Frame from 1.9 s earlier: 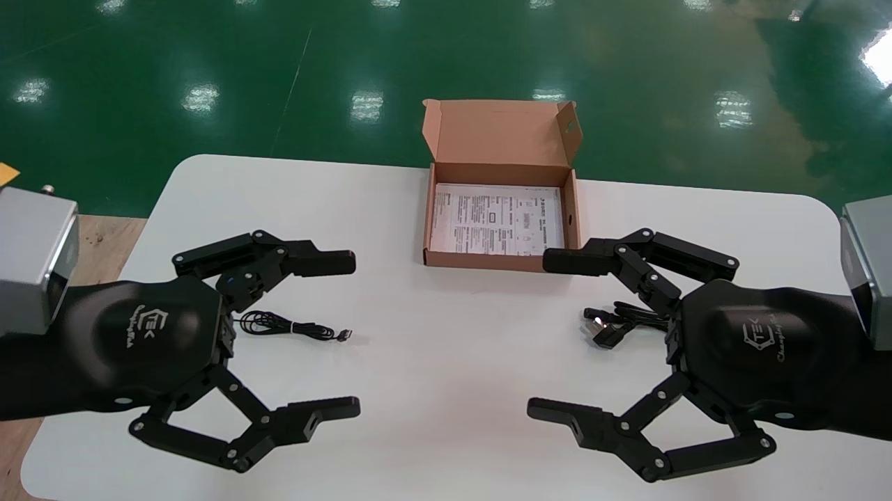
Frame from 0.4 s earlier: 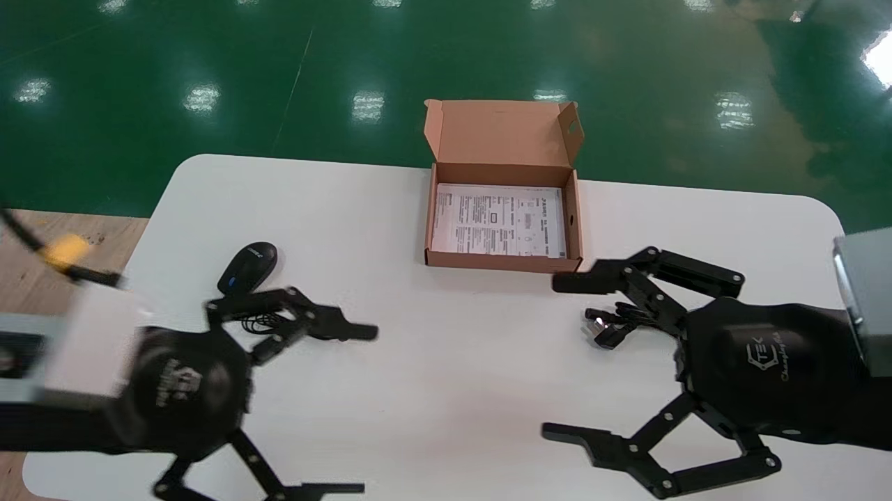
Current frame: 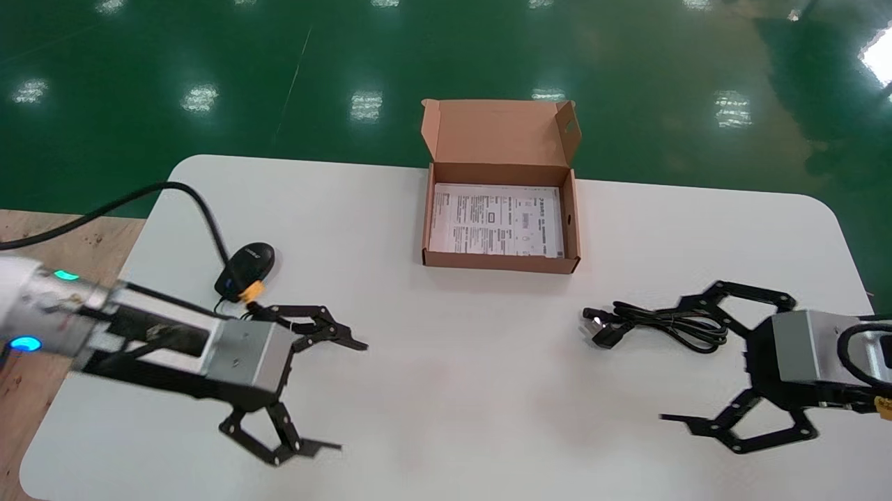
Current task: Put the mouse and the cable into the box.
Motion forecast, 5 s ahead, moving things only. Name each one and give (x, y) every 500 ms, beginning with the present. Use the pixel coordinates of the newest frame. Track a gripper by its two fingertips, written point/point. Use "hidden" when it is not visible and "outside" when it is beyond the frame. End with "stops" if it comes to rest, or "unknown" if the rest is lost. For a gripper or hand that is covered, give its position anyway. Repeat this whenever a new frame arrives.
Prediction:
black wired mouse: (251, 274) (251, 274) (251, 274) (251, 274) (251, 274) (251, 274) (251, 274) (252, 273) (263, 250) (304, 3) (294, 18)
black bundled power cable: (655, 326) (655, 326) (655, 326) (655, 326) (655, 326) (655, 326) (655, 324) (655, 321) (663, 263) (510, 159) (491, 177)
robot's left gripper: (335, 431)/(356, 355) (291, 374)/(310, 317) (265, 349)/(284, 297) (266, 344)/(285, 293) (264, 351)/(283, 300) (266, 349)/(284, 302) (272, 341)/(284, 310) (281, 328)/(285, 316) (272, 182)/(272, 176) outside outside
robot's right gripper: (659, 398)/(656, 319) (712, 397)/(703, 331) (699, 370)/(691, 311) (689, 349)/(687, 293) (689, 341)/(691, 286) (687, 338)/(689, 290) (683, 329)/(684, 300) (683, 318)/(683, 309) (672, 235)/(673, 228) (552, 150)/(553, 143) (520, 171)/(521, 164)

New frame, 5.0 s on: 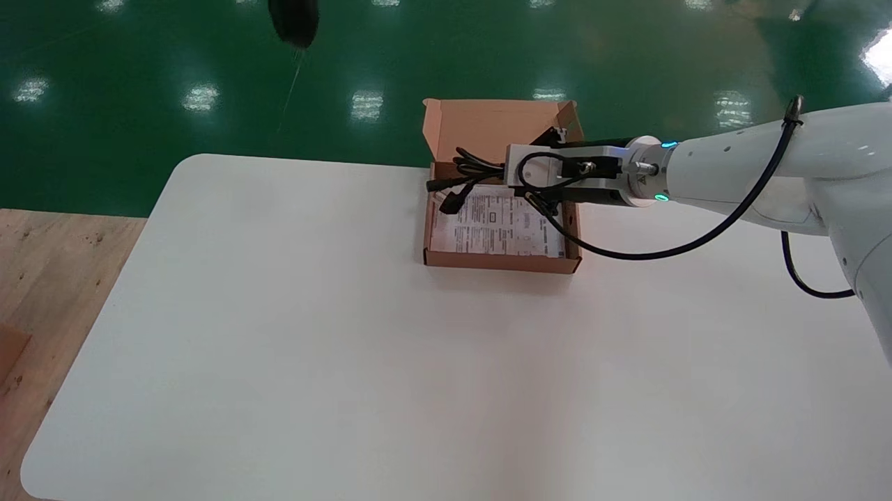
black wired mouse: (294, 18) hidden hidden (530, 143) (519, 187) (484, 222) (473, 232) (483, 229) (492, 225) stops
black bundled power cable: (491, 177) (508, 184) (515, 188) stops
robot's left gripper: outside outside outside (549, 37)/(548, 30) (563, 105)/(563, 99) (516, 154)/(515, 150) (499, 202)/(498, 198) (499, 218)/(498, 214) (497, 205)/(495, 201) (501, 216)/(496, 205) (513, 250)/(497, 221)
robot's right gripper: (520, 171)/(521, 164) (526, 174)/(527, 166) (564, 139)/(568, 118) (750, 51)/outside outside outside outside outside outside outside (846, 220)/(875, 143)

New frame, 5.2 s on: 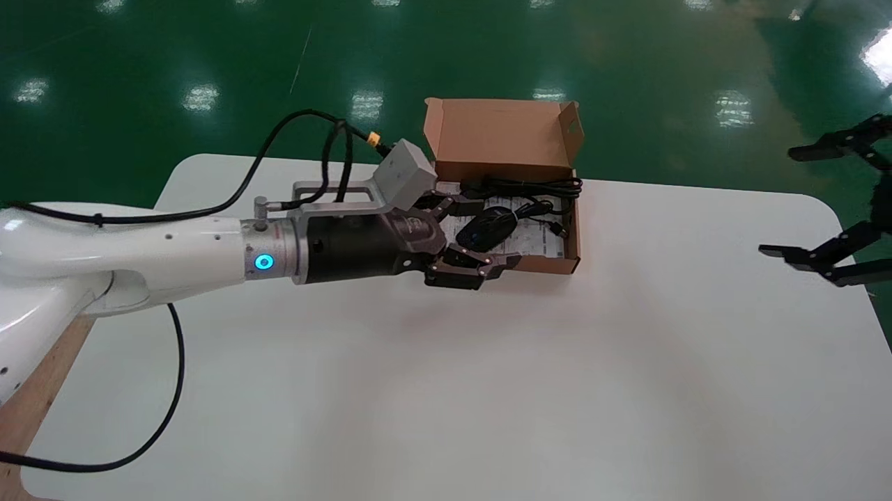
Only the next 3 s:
robot's left gripper: (510, 259)/(489, 222) (474, 279)/(450, 221) (402, 332)/(388, 244) (336, 417)/(336, 295) (338, 413)/(338, 293) (342, 408)/(341, 289) (343, 407)/(341, 289)
robot's right gripper: (779, 237)/(803, 162) (653, 286)/(670, 208) (573, 344)/(586, 251) (549, 392)/(557, 276) stops

